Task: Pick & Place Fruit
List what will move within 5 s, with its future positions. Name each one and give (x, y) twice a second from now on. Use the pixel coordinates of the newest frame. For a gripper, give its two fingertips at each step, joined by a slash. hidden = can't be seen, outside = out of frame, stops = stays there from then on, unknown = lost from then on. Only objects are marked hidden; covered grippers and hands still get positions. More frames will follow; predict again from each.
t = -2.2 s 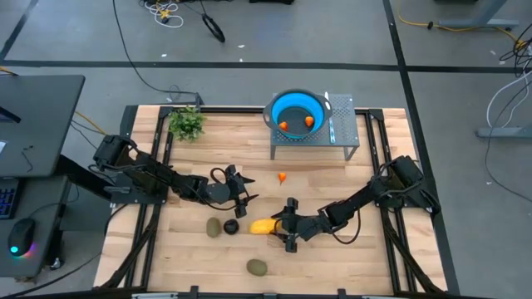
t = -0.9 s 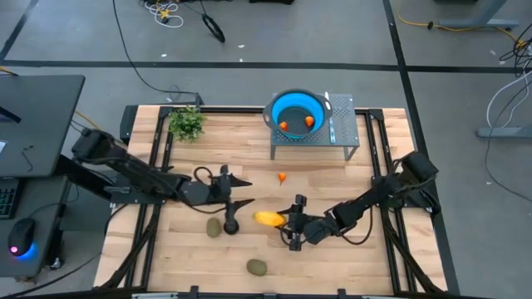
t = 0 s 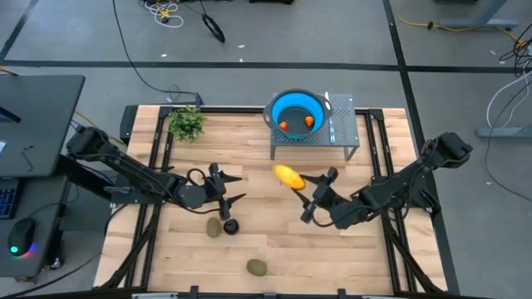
yellow mango: (289, 177) (293, 151) (300, 126) (304, 111) (301, 113) (298, 120) stops
small red-orange fruit: (309, 121) (309, 121) hidden hidden hidden (303, 110) stops
robot's right gripper: (292, 188)/(300, 175) (291, 165)/(301, 154) (302, 137)/(315, 129) (299, 121)/(311, 113) (299, 115)/(315, 105) (291, 131)/(308, 119) (285, 168)/(297, 153) (279, 198)/(285, 182) (280, 202)/(287, 188) (280, 188)/(291, 176) (279, 189)/(290, 178)

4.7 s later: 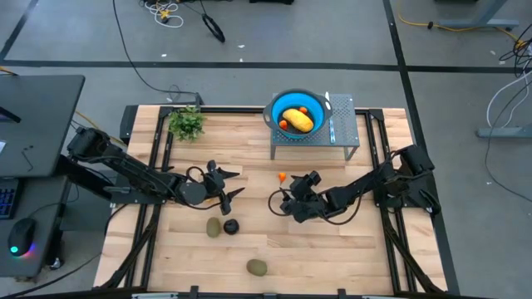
robot's right gripper: (280, 187)/(291, 176) (279, 191)/(290, 180) (281, 192)/(291, 181) (280, 195)/(290, 184) (280, 191)/(292, 181) (282, 189)/(293, 179) (282, 186)/(294, 177) (278, 179)/(290, 169) (273, 179)/(284, 170) (275, 180)/(281, 174) (274, 184)/(278, 179)

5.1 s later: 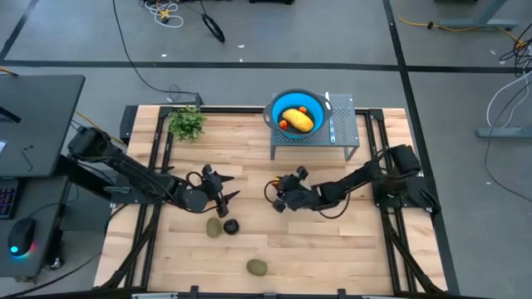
small orange fruit with stem: (277, 181) (284, 159) (297, 122) (291, 127) stops
robot's right gripper: (272, 183)/(277, 178) (278, 160)/(283, 154) (291, 124)/(298, 118) (293, 117)/(304, 108) (284, 134)/(296, 121) (281, 176)/(286, 161) (279, 208)/(281, 192) (272, 213)/(274, 198) stops

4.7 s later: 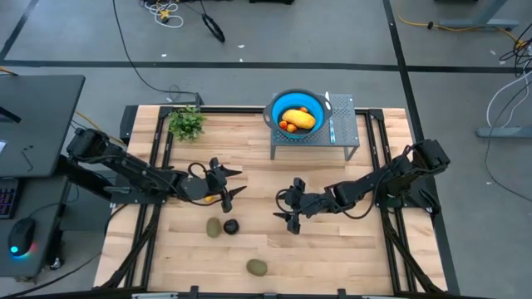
robot's left gripper: (242, 173)/(246, 186) (244, 168)/(249, 181) (245, 185)/(247, 197) (229, 190)/(234, 201) (208, 199)/(214, 209) (202, 194)/(209, 204) (203, 193)/(210, 203) (202, 193)/(210, 203) (204, 192)/(211, 202) stops

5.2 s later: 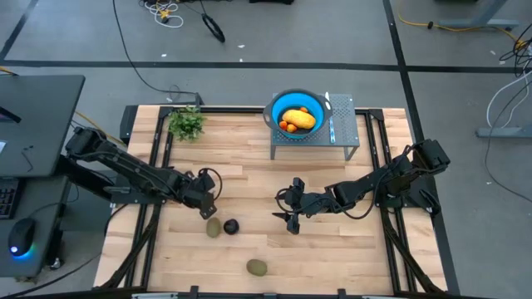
small yellow-orange pear: hidden hidden hidden hidden hidden (207, 192) (208, 192) (217, 190) (231, 180) (241, 173) (250, 164)
robot's left gripper: (206, 191)/(213, 201) (199, 195)/(206, 205) (200, 192)/(208, 202) (200, 193)/(208, 203) (202, 189)/(210, 198) (203, 189)/(211, 198) (205, 193)/(209, 198) (212, 192)/(216, 197) (232, 174)/(236, 180) (241, 169)/(244, 176) (249, 166)/(251, 174)
robot's right gripper: (273, 214)/(275, 199) (273, 214)/(275, 199) (268, 213)/(271, 198) (266, 214)/(268, 198) (266, 213)/(268, 198) (267, 214)/(269, 198) (268, 217)/(269, 201) (269, 217)/(270, 201) (271, 227)/(270, 211) (275, 226)/(275, 209) (275, 217)/(278, 198)

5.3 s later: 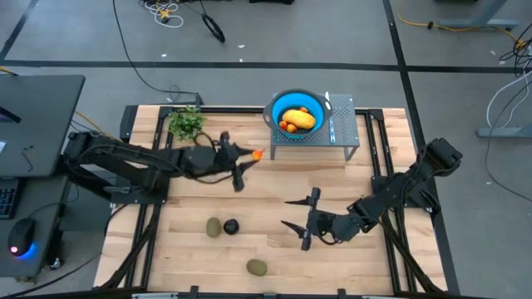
small yellow-orange pear: (257, 154) (270, 132) (283, 109) (281, 114) stops
robot's left gripper: (257, 153)/(259, 161) (275, 119)/(278, 126) (282, 107)/(287, 114) (279, 108)/(287, 121) (263, 140)/(265, 156) (239, 170)/(242, 185) (234, 169)/(238, 182) (232, 178)/(235, 191) (232, 174)/(235, 187) (235, 179)/(238, 192) (235, 180)/(238, 194)
robot's right gripper: (281, 220)/(285, 201) (282, 223)/(286, 204) (283, 224)/(286, 205) (283, 224)/(287, 206) (281, 238)/(281, 220) (270, 247)/(269, 229) (266, 265)/(263, 245) (261, 280)/(256, 259) (259, 285)/(256, 264) (261, 285)/(258, 264) (256, 280)/(255, 259)

